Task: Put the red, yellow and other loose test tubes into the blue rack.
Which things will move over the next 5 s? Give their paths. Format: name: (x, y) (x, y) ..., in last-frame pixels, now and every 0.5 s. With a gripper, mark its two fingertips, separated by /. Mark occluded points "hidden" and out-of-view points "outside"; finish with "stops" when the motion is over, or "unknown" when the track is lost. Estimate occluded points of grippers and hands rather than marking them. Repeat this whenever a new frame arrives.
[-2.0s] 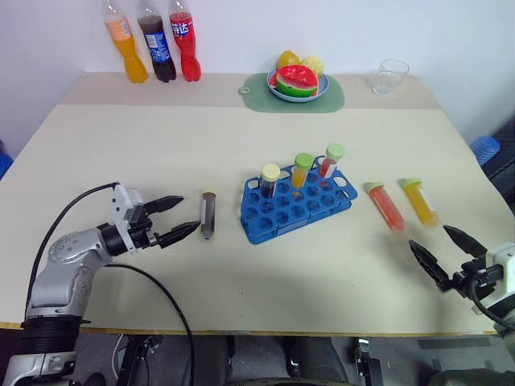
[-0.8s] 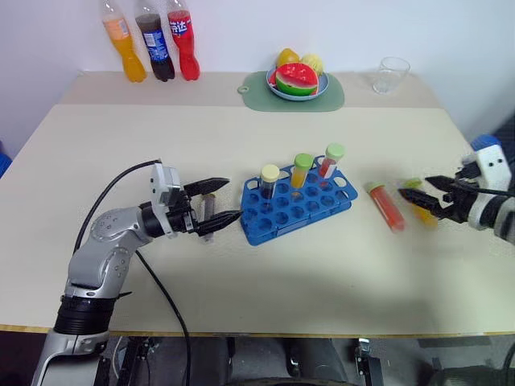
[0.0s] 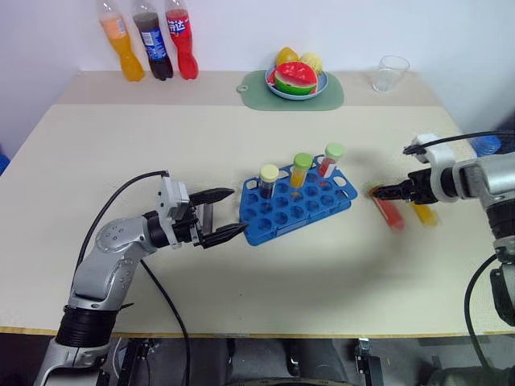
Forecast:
red test tube with green cap: (386, 207) (389, 204) (378, 185) (367, 166) (348, 167) (344, 171) (345, 183) stops
left gripper: (235, 191)/(249, 224) (234, 191)/(249, 224) (234, 189)/(249, 222) (234, 187)/(249, 220) (235, 187)/(248, 221) (234, 206)/(243, 242) (235, 201)/(244, 236) (238, 199)/(246, 234) (240, 200)/(248, 236) stops
right gripper: (373, 194)/(385, 188) (374, 200)/(387, 191) (366, 179)/(383, 174) (357, 158)/(378, 156) (338, 158)/(359, 154) (333, 162)/(354, 158) (322, 185)/(355, 177) (354, 199)/(387, 174) (382, 195)/(410, 177) (396, 195)/(418, 182) (404, 203)/(422, 193)

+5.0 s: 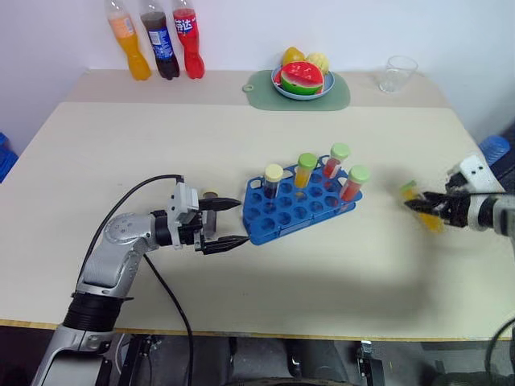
yellow test tube with green cap: (422, 207) (344, 218) (309, 178) (305, 181) (308, 181) (310, 182) (314, 182) (314, 183) (317, 187) (321, 195) (318, 195)
left gripper: (241, 203)/(249, 238) (245, 198)/(253, 233) (241, 199)/(248, 234) (237, 199)/(245, 233) (238, 200)/(247, 234) (238, 202)/(248, 235) (238, 203)/(248, 236) (239, 204)/(249, 237) (240, 203)/(250, 236) (241, 202)/(250, 236) (219, 185)/(237, 205)
right gripper: (404, 203)/(422, 193) (329, 218)/(350, 203) (295, 170)/(316, 163) (293, 175)/(313, 169) (295, 181)/(316, 171) (297, 187)/(319, 172) (302, 187)/(321, 178) (303, 189)/(322, 179) (306, 193)/(325, 184) (301, 199)/(330, 187) (323, 229)/(341, 207)

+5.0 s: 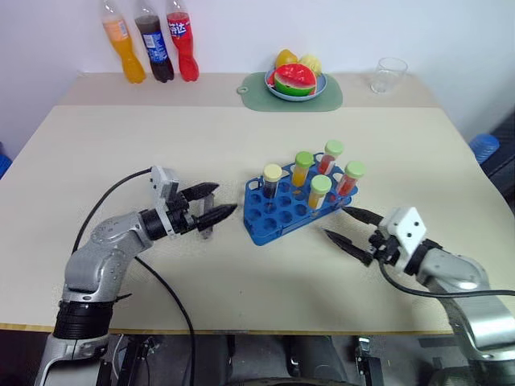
dark brown test tube with cream cap: (208, 214) (208, 214) (211, 213) (214, 212) (215, 206) (216, 192) (254, 200) (291, 196) (295, 191) (297, 200) (295, 207)
left gripper: (219, 185)/(237, 205) (218, 184)/(224, 188) (223, 189)/(218, 194) (228, 194)/(213, 200) (228, 191)/(215, 197) (221, 177)/(224, 182) (252, 186)/(263, 194) (291, 185)/(301, 194) (297, 181)/(306, 193) (298, 190)/(306, 204) (297, 196)/(303, 213)
right gripper: (323, 229)/(341, 207) (336, 224)/(351, 196) (336, 227)/(352, 200) (336, 230)/(352, 204) (335, 229)/(352, 204) (333, 225)/(350, 200) (339, 229)/(358, 206) (356, 235)/(379, 213) stops

